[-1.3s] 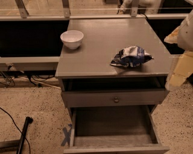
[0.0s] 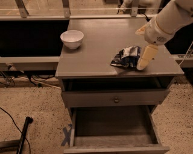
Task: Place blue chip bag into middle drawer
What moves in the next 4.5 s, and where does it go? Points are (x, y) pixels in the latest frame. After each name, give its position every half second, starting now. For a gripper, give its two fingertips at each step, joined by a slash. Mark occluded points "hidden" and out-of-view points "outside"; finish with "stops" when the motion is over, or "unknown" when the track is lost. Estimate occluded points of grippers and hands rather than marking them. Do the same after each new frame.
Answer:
blue chip bag: (131, 57) (131, 57) (131, 58) (134, 67) (137, 76) (141, 91) (141, 108) (140, 118) (136, 125) (131, 132)
robot gripper: (139, 69)/(136, 33) (133, 67)/(131, 41) (129, 65)/(128, 51) (135, 72)/(134, 58) (141, 79)/(140, 66) (146, 93)/(145, 80) (145, 111)/(145, 99) (142, 121)/(143, 110) (140, 127)/(142, 112) (137, 135)/(142, 113)

